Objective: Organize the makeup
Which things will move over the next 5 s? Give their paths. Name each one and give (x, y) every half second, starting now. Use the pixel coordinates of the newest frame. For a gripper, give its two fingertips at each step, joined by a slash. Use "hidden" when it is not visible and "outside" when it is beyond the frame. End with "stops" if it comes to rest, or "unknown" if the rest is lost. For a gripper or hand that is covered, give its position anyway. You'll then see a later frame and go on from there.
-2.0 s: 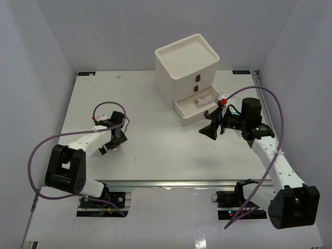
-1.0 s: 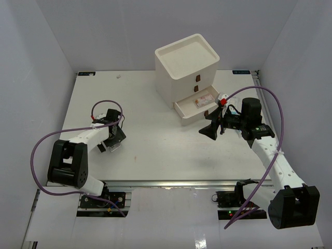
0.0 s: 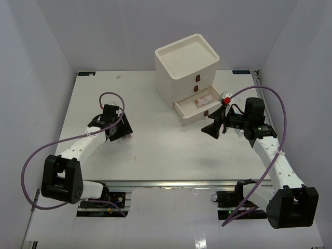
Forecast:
clear eyeshadow palette: (125, 135) hidden hidden hidden (192, 109) (192, 109) (192, 109) (191, 108) (189, 105) hidden hidden
white drawer with brown handle: (199, 105) (199, 105) (199, 105) (199, 105) (199, 105) (199, 105) (199, 105) (198, 105) (196, 102) (192, 97) (190, 96)
robot's left gripper: (121, 136)/(132, 131) (183, 106)/(193, 113) (193, 98)/(202, 107) (190, 98)/(200, 108) (189, 97)/(201, 108) (182, 97)/(191, 106) (184, 69)/(192, 75) (187, 71)/(191, 76) (188, 72)/(191, 75) (189, 73)/(191, 75) (184, 68)/(194, 75)
robot's right gripper: (201, 129)/(208, 117) (208, 125)/(216, 113) (211, 123)/(220, 113) (212, 123)/(221, 112) (214, 123)/(222, 113) (217, 121)/(227, 113) (212, 124)/(215, 124) (211, 121)/(213, 122) (202, 107)/(204, 108) (197, 96)/(199, 97) (200, 98)/(203, 99)

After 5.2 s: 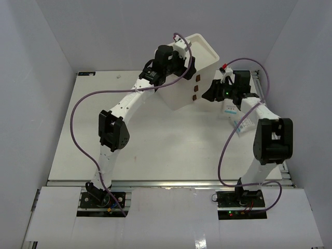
white and blue packet with barcode: (245, 123) (245, 123) (245, 123) (245, 123) (245, 122) (246, 121) (227, 112) (204, 82) (187, 50) (188, 44) (193, 44)
robot's left gripper: (181, 62)/(195, 70) (164, 54)/(180, 61) (134, 101)/(149, 106) (130, 98)/(147, 104) (130, 98)/(147, 104) (130, 99)/(147, 105) (131, 99)/(147, 105) (131, 100)/(147, 106) (132, 101)/(148, 107) (132, 102)/(148, 108) (134, 104)/(150, 110)
robot's right gripper: (202, 96)/(207, 95) (220, 112)/(231, 108) (247, 118)/(262, 123) (252, 120)/(260, 128) (248, 122)/(255, 130) (249, 122)/(251, 124) (248, 114)/(248, 114) (198, 92)/(198, 92) (190, 46)/(190, 46) (190, 47)/(191, 47) (192, 45)/(196, 46)

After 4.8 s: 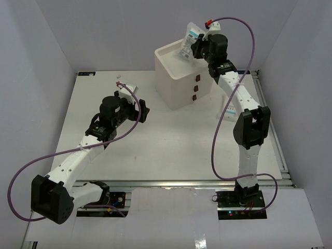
white packet with blue stripe: (229, 108) (229, 108) (229, 108) (229, 108) (229, 108) (229, 109) (226, 112) (205, 101) (199, 114) (210, 115) (210, 114)
robot's right gripper: (192, 46)/(193, 46) (193, 43)/(208, 45) (208, 65)/(223, 62) (228, 102)/(243, 103) (232, 106)/(242, 110) (233, 109)/(235, 109) (232, 113)/(232, 113) (212, 93)/(212, 93) (195, 54)/(195, 54) (204, 97)/(215, 91) (207, 111)/(219, 111)

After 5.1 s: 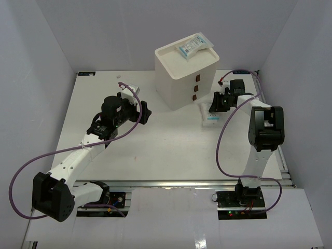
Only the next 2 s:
white packet with blue stripe: (211, 114) (217, 111) (196, 74) (180, 56) (180, 56)
robot's right gripper: (210, 111)/(213, 111) (217, 108)/(217, 108) (192, 47)/(192, 47) (172, 54)/(184, 48) (210, 81)/(224, 73)

